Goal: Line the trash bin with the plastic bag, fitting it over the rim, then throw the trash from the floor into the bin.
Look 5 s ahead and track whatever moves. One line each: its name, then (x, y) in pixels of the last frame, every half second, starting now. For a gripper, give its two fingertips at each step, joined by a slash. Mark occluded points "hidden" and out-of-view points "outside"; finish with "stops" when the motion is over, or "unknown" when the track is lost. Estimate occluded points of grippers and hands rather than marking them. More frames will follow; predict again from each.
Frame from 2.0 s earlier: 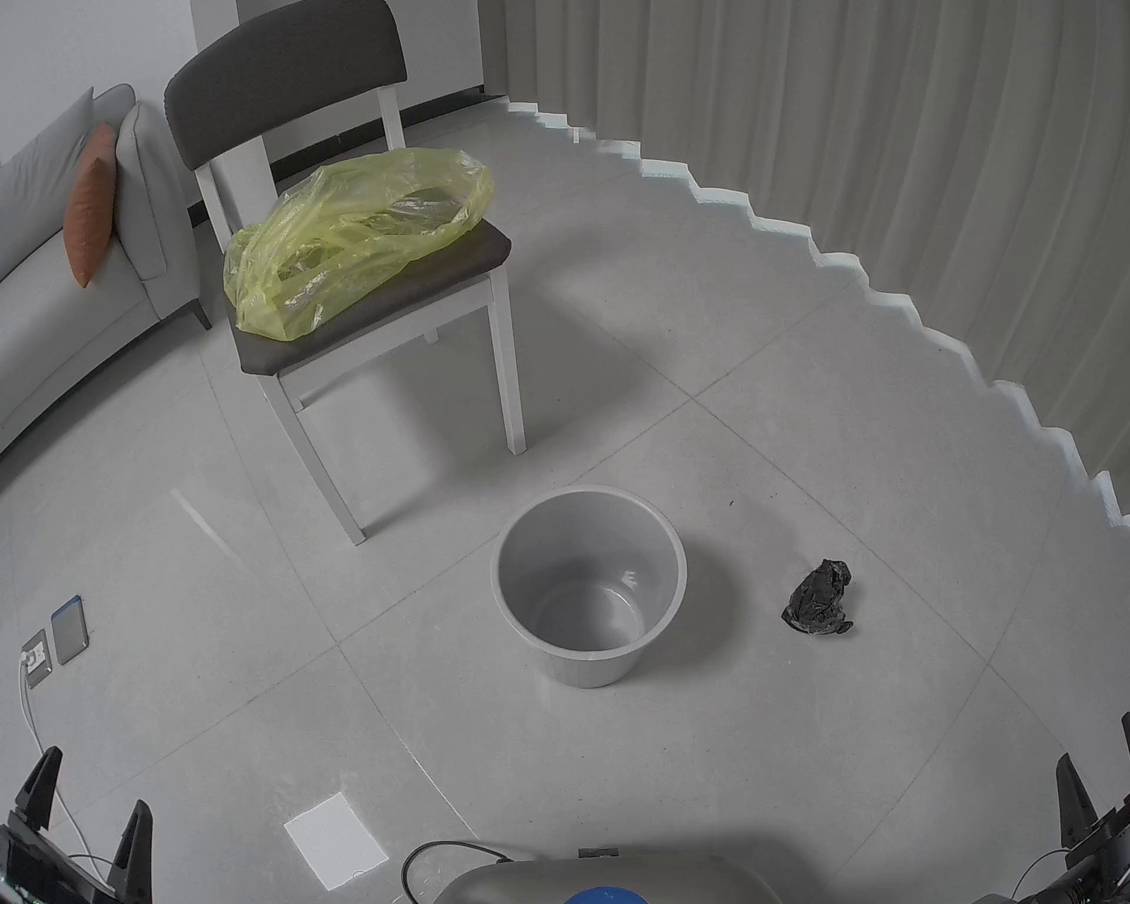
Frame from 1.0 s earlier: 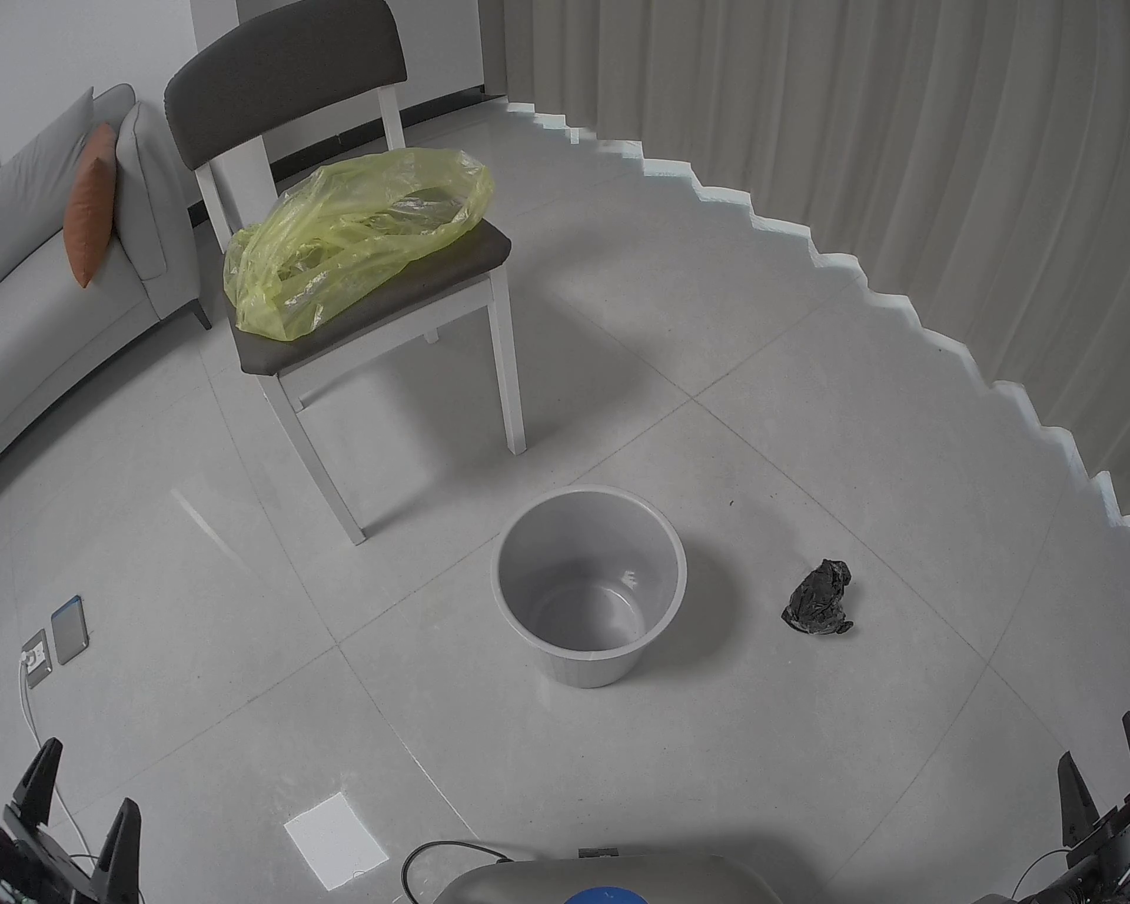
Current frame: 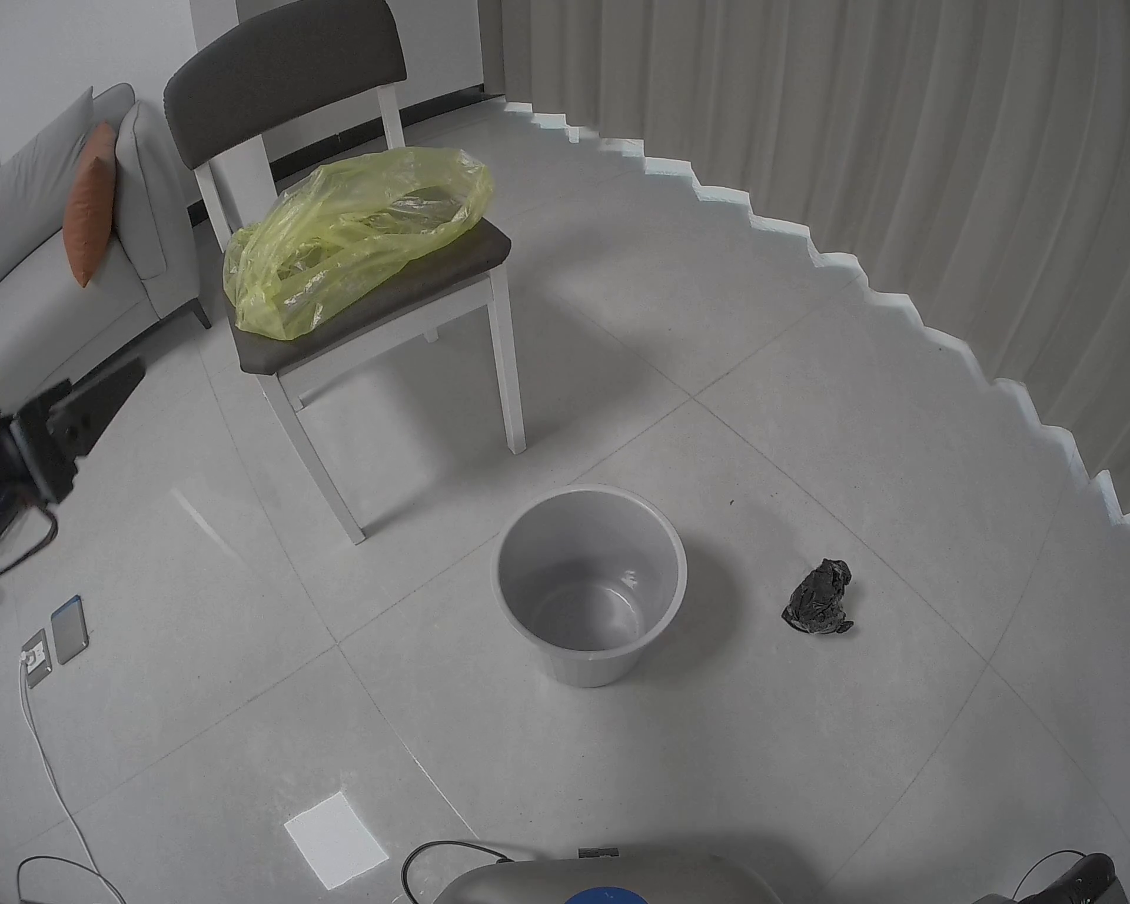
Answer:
yellow plastic bag: (350, 237) (350, 237) (350, 237) (346, 242) (340, 252) (339, 256) (338, 259) (337, 262) (337, 262) (343, 252) (359, 245)
robot's left gripper: (71, 394)/(142, 379) (151, 312)/(235, 292) (184, 315)/(265, 299) (174, 303)/(253, 291) (166, 311)/(244, 298) (179, 312)/(256, 299) (199, 319)/(273, 308) (194, 323)/(266, 309) (230, 324)/(234, 323) (232, 287)/(236, 287) (230, 227)/(234, 226)

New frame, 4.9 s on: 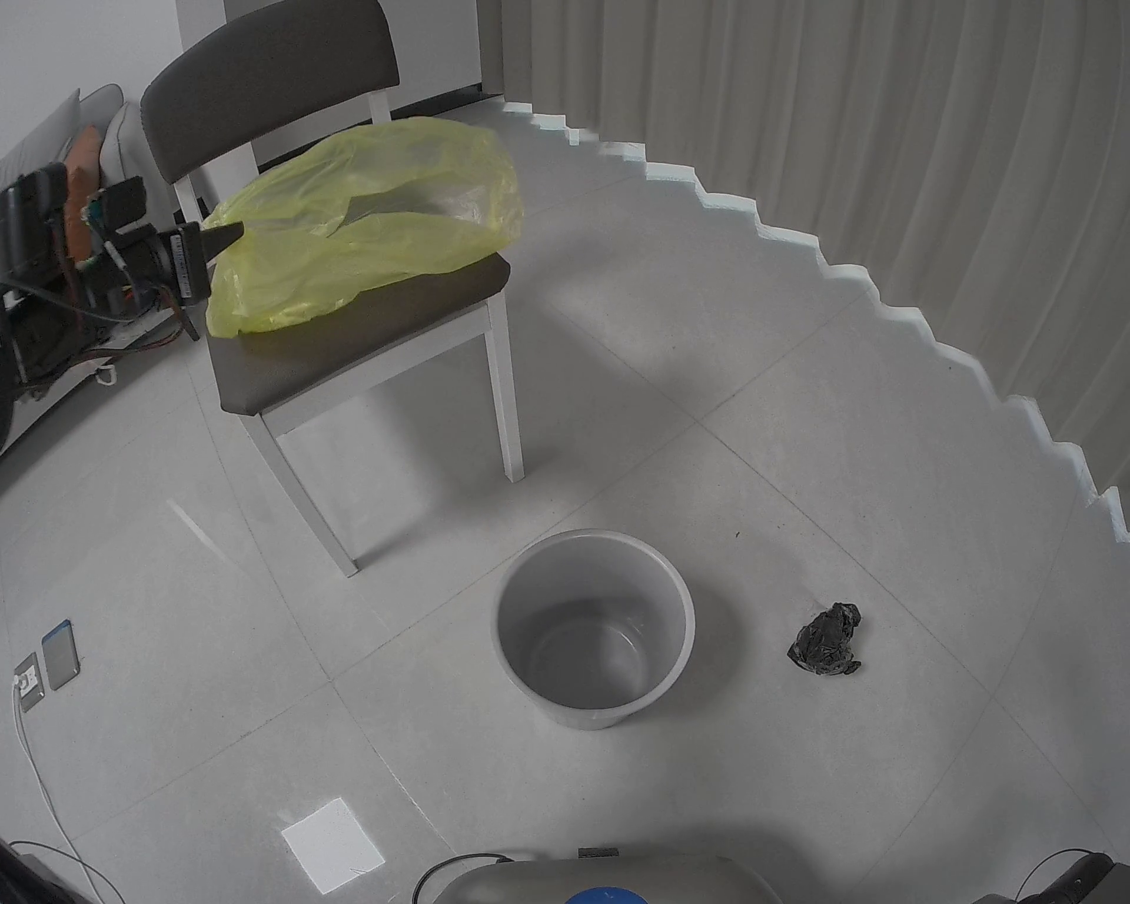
yellow plastic bag: (364, 221) (343, 344) (426, 369) (508, 394) (474, 419) (445, 439) (450, 445) (441, 401) (445, 371) (532, 363) (589, 400)
robot's left gripper: (233, 236)/(237, 236) (224, 178)/(227, 177) (265, 298)/(267, 304) (237, 303)/(236, 313) (144, 268)/(135, 282) (85, 282)/(74, 299) (111, 220)/(104, 231) (96, 123)/(88, 130) (103, 81)/(96, 87) (231, 111)/(234, 110) (401, 307)/(406, 307)
robot's right gripper: outside outside (1098, 366)/(1112, 356) (1002, 356)/(1031, 349) (875, 316)/(926, 311) (775, 333)/(834, 326) (817, 396)/(871, 375) (853, 476)/(897, 426) (873, 465)/(875, 462) (893, 437)/(895, 435) (900, 427)/(902, 425)

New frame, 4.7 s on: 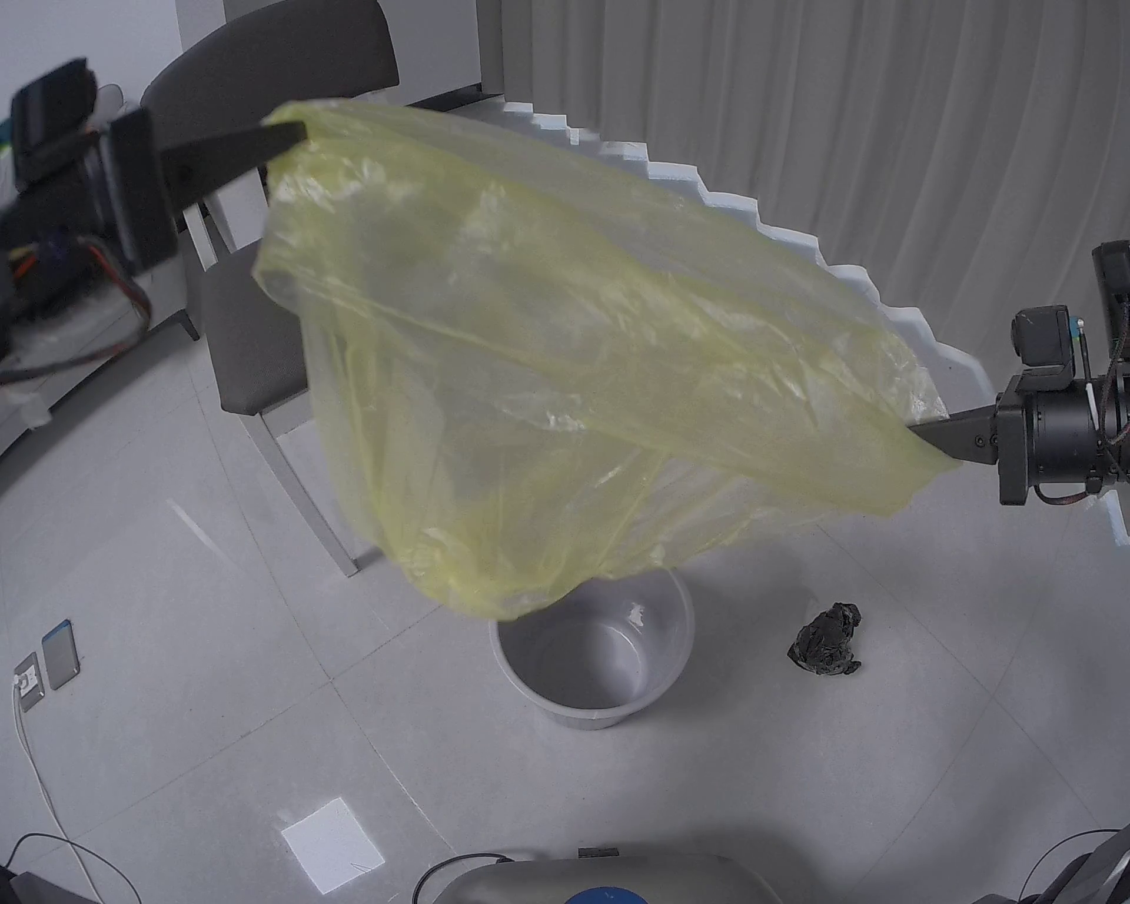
yellow plastic bag: (567, 360) (604, 427) (642, 494) (641, 526) (619, 559) (607, 581) (600, 593) (595, 603) stops
robot's left gripper: (293, 158)/(298, 156) (443, 368)/(449, 368) (490, 435)/(495, 436) (482, 513)/(486, 514) (478, 569)/(482, 570) (470, 551)/(473, 551) (476, 555)/(479, 556) (461, 570)/(464, 570) (462, 579)/(465, 579) (458, 555)/(461, 555) (458, 554)/(461, 554)
robot's right gripper: (904, 425)/(906, 424) (886, 441)/(889, 440) (830, 464)/(832, 462) (784, 485)/(787, 484) (752, 532)/(754, 530) (740, 535)/(743, 534) (732, 552)/(735, 551) (728, 578)/(730, 577) (721, 598)/(723, 597) (724, 582)/(731, 579) (738, 582)/(789, 557)

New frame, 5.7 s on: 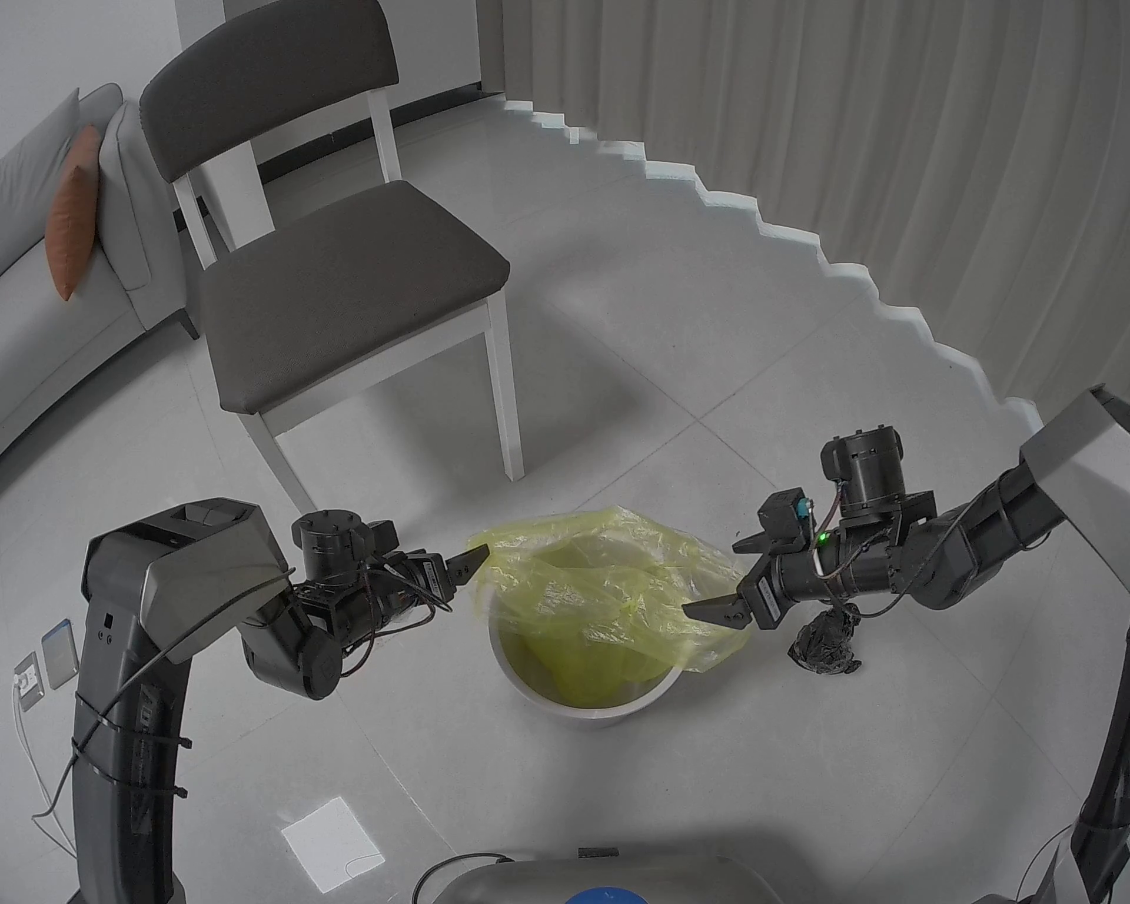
yellow plastic bag: (602, 604) (596, 604) (593, 607) (591, 611) (593, 617) (596, 625) (594, 634) stops
robot's left gripper: (428, 555)/(488, 553) (421, 552)/(481, 551) (420, 550)/(480, 549) (409, 565)/(469, 564) (384, 569)/(445, 566) (380, 574)/(441, 574) (396, 580)/(457, 582) (442, 588)/(506, 596) (473, 596)/(542, 615) (495, 607)/(525, 618) (487, 609)/(490, 610)
robot's right gripper: (691, 598)/(740, 544) (659, 642)/(705, 587) (667, 645)/(685, 624) (660, 668)/(662, 665) (661, 689)/(663, 686) (643, 722)/(645, 718) (595, 740)/(596, 737) (586, 749)/(587, 746) stops

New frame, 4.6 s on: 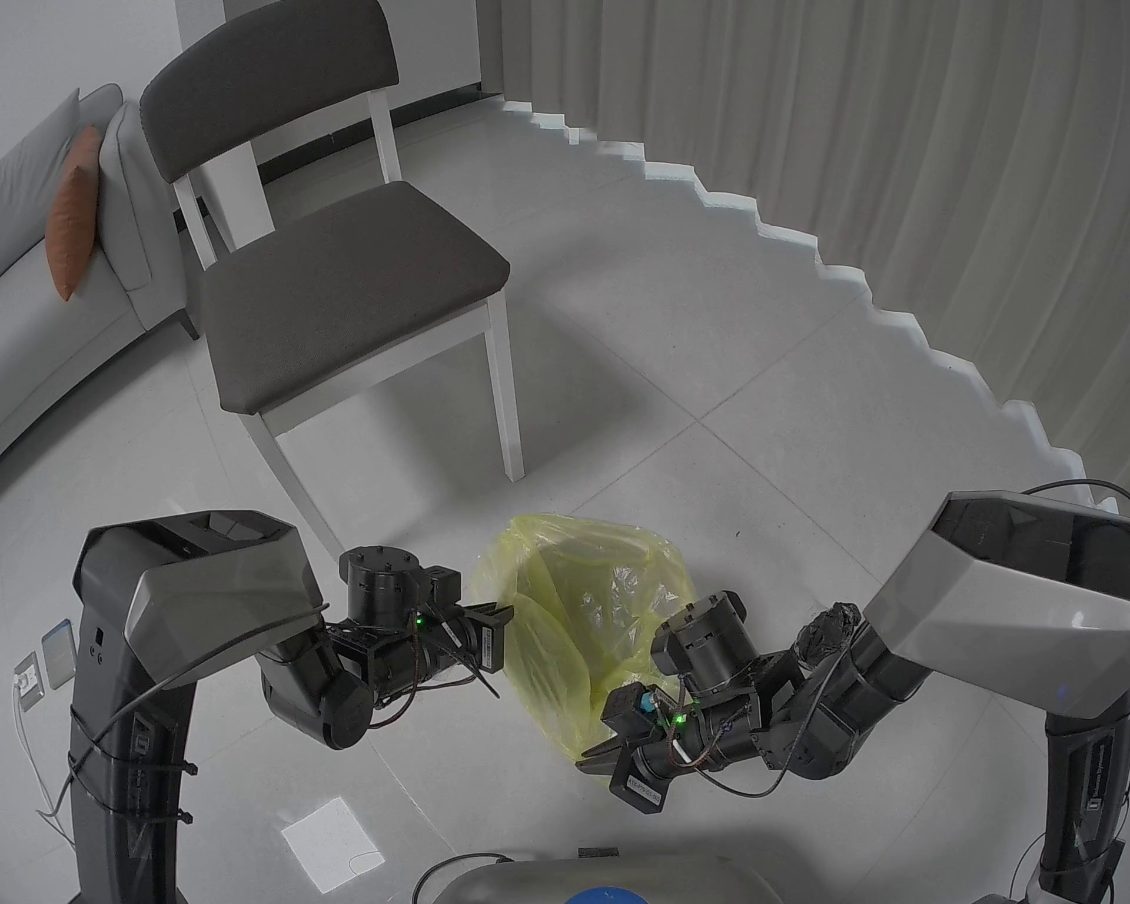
robot's left gripper: (504, 611)/(512, 614) (480, 612)/(484, 613) (464, 624)/(467, 625) (465, 635)/(468, 636) (461, 636)/(465, 637) (461, 637)/(464, 638) (461, 640)/(464, 641) (464, 641)/(467, 642) (469, 643)/(472, 644) (463, 647)/(467, 648) (460, 670)/(464, 671)
robot's right gripper: (584, 753)/(585, 749) (582, 754)/(584, 750) (572, 756)/(573, 753) (570, 764)/(571, 761) (559, 794)/(591, 728) (607, 712)/(652, 637) (674, 548)/(728, 503) (661, 580)/(712, 539) (682, 588)/(689, 582) (702, 592)/(705, 590) (711, 604)/(713, 603)

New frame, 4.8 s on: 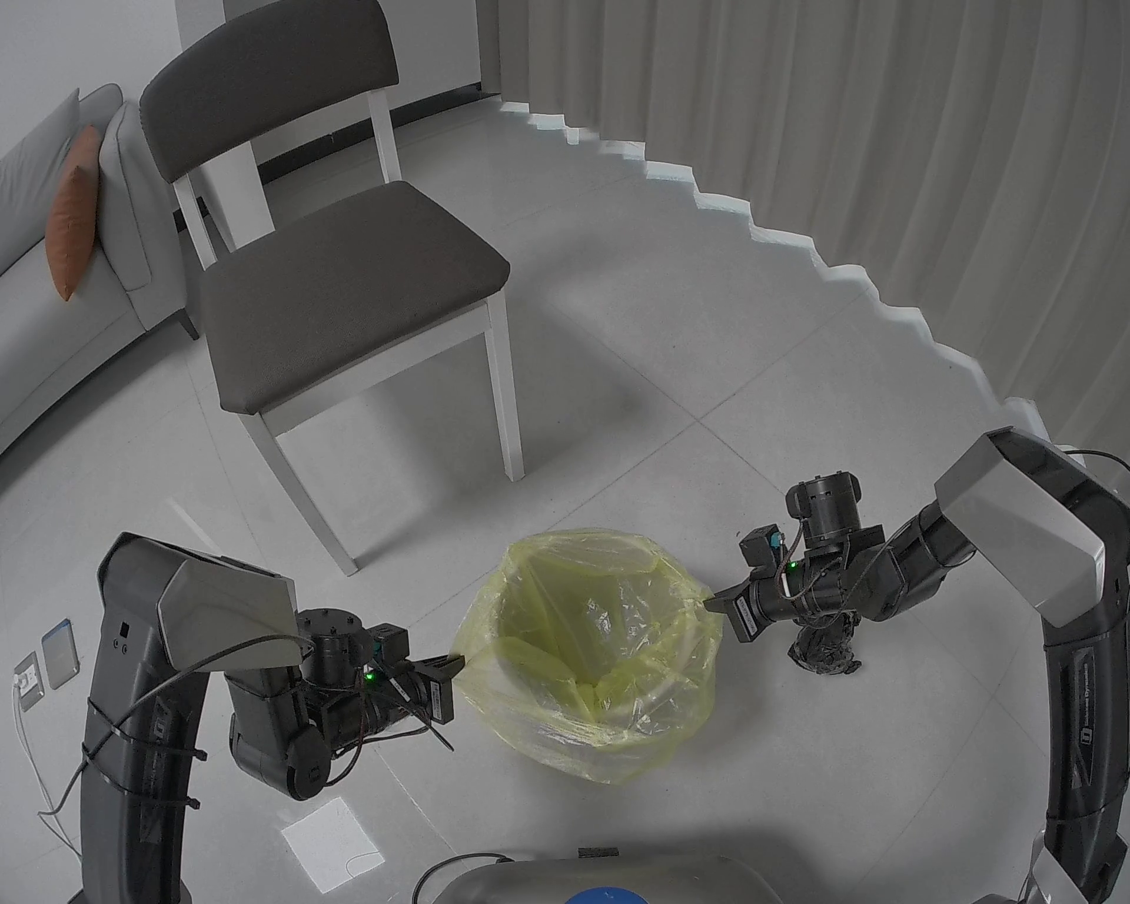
yellow plastic bag: (590, 653) (588, 653) (587, 653) (584, 645) (584, 637) (590, 628) (594, 622) (595, 620) (595, 622) stops
robot's left gripper: (461, 662)/(464, 664) (460, 670)/(464, 671) (453, 660)/(457, 661) (451, 645)/(454, 646) (449, 634)/(452, 635) (465, 620)/(469, 621) (474, 596)/(477, 597) (468, 593)/(478, 596) (436, 590)/(496, 605) (427, 594)/(487, 610) (427, 598)/(487, 616)
robot's right gripper: (714, 595)/(716, 593) (709, 614)/(711, 613) (711, 618)/(713, 616) (717, 613)/(720, 611) (719, 613)/(721, 611) (722, 611)/(724, 609) (732, 606)/(734, 604) (731, 610)/(733, 609) (718, 610)/(765, 574) (705, 556)/(755, 516) (631, 548)/(674, 485)

